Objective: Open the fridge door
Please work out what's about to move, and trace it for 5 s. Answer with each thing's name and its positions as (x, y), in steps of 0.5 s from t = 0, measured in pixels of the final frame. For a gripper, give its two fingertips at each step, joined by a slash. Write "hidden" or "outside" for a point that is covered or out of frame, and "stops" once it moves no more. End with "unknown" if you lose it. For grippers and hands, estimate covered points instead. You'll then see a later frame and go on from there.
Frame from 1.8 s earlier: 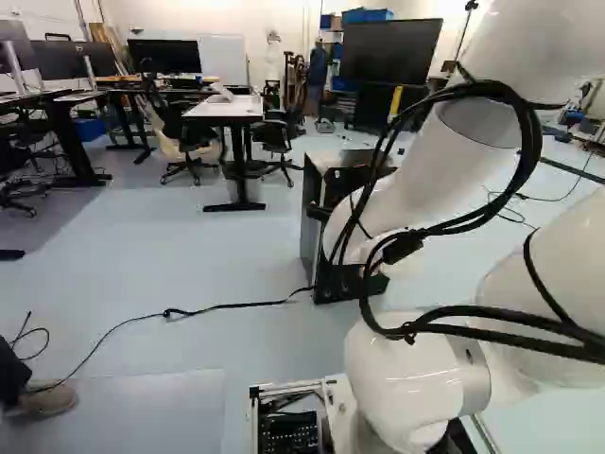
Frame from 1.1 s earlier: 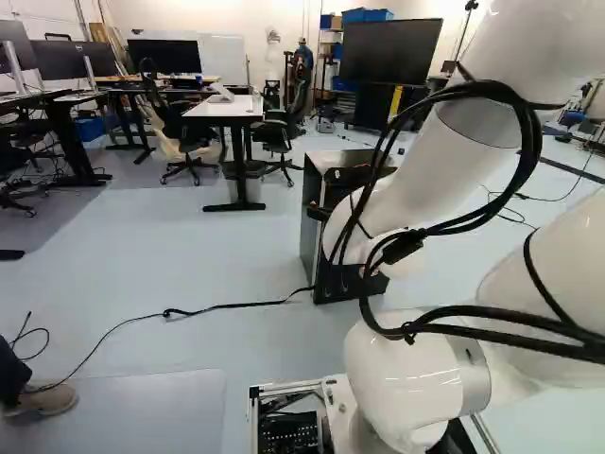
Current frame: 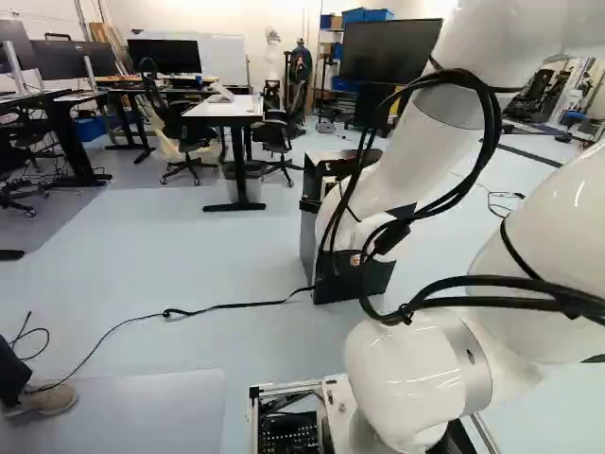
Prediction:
robot gripper: (303, 199)/(355, 196) (297, 192)/(348, 192) (293, 191)/(342, 192) (295, 190)/(339, 193) (299, 191)/(336, 197) (300, 194)/(333, 201) (299, 196)/(331, 205) (298, 198)/(329, 208) (298, 200)/(328, 210) (301, 200)/(329, 213) (308, 200)/(333, 215)

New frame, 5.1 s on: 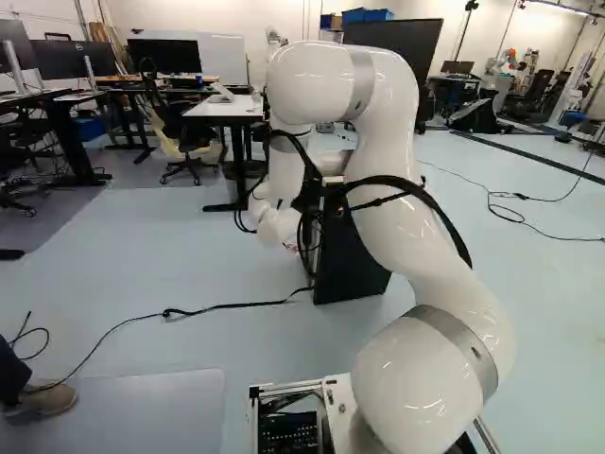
robot gripper: (309, 200)/(334, 216) (316, 201)/(338, 217) (318, 201)/(340, 217) (321, 201)/(343, 219) stops

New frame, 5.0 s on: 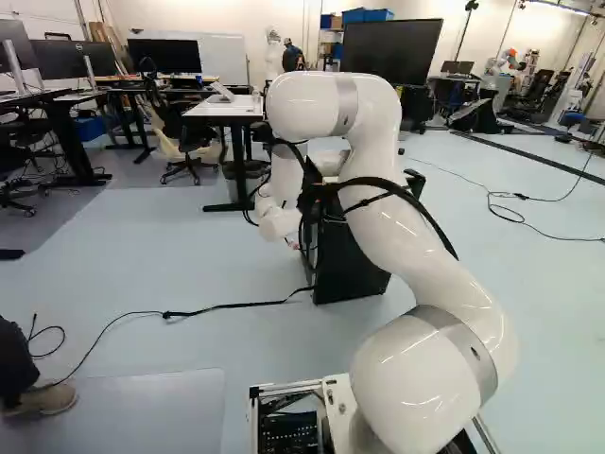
black mini fridge door: (362, 243) (362, 243) (362, 243) (364, 248) (370, 253) (376, 259) (379, 262) (380, 262) (380, 262) (382, 263) (386, 266)
robot gripper: (325, 201)/(347, 220) (327, 202)/(349, 222) (328, 202)/(350, 222) (338, 211)/(358, 233) (349, 225)/(368, 250) (359, 240)/(379, 267) (363, 250)/(382, 278) (355, 247)/(375, 275) (355, 241)/(373, 269) (365, 241)/(383, 269) (380, 242)/(397, 271)

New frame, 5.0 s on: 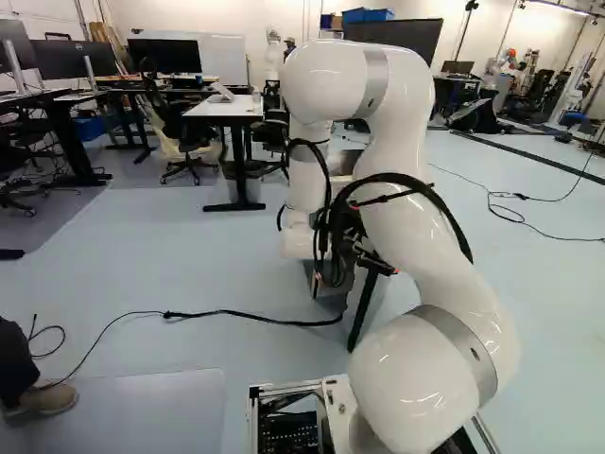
black mini fridge door: (386, 266) (399, 270) (409, 273) (410, 273) (411, 273) (411, 273) (411, 273) (411, 273) (412, 273) (417, 274) (431, 274)
black cord with strap: (181, 315) (190, 321) (197, 325) (197, 326) (198, 326) (198, 326) (198, 326) (198, 326) (198, 326) (200, 328) (210, 337)
robot gripper: (380, 242)/(397, 271) (403, 252)/(419, 284) (416, 270)/(428, 305) (415, 269)/(426, 303) (413, 268)/(424, 301) (404, 258)/(417, 290) (399, 241)/(409, 273) (397, 225)/(404, 257) (409, 218)/(413, 250) (426, 215)/(426, 247) (449, 213)/(446, 244)

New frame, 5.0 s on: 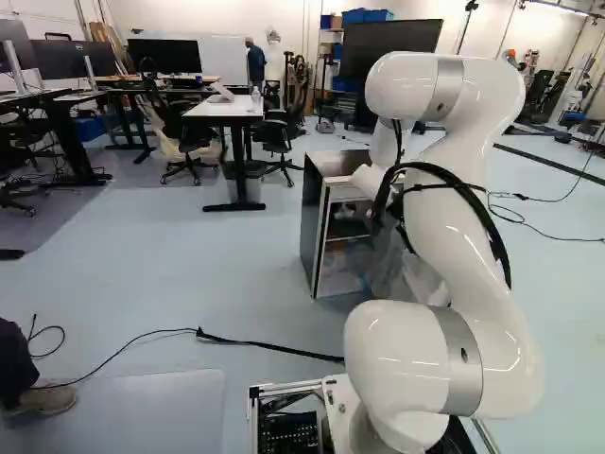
black mini fridge door: (431, 274) (441, 273) (449, 271) (455, 269) stops
black cord with strap: (210, 337) (216, 341) (222, 347) (231, 354) (234, 358) stops
robot gripper: (448, 213)/(445, 244) (460, 209)/(456, 239) (468, 206)/(464, 234) (470, 204)/(466, 231) (466, 202)/(464, 229) (458, 200)/(458, 227) (448, 197)/(451, 225) (435, 192)/(445, 218) (424, 186)/(443, 209) (412, 181)/(439, 201) (398, 178)/(433, 193)

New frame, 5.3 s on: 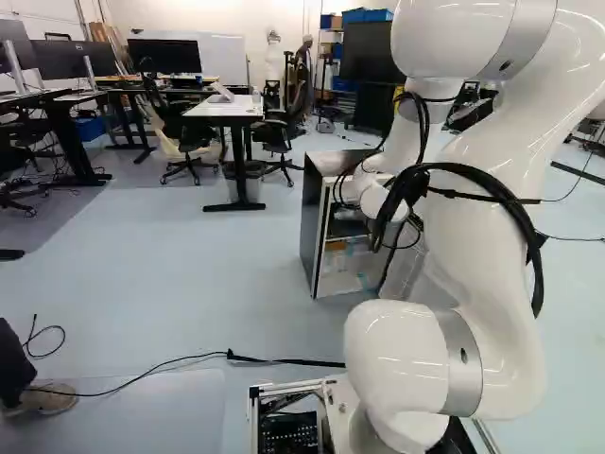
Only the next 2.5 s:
robot gripper: (386, 176)/(425, 189) (365, 176)/(409, 186) (346, 180)/(394, 186) (331, 189)/(381, 190) (320, 198)/(372, 195) (314, 204)/(366, 199)

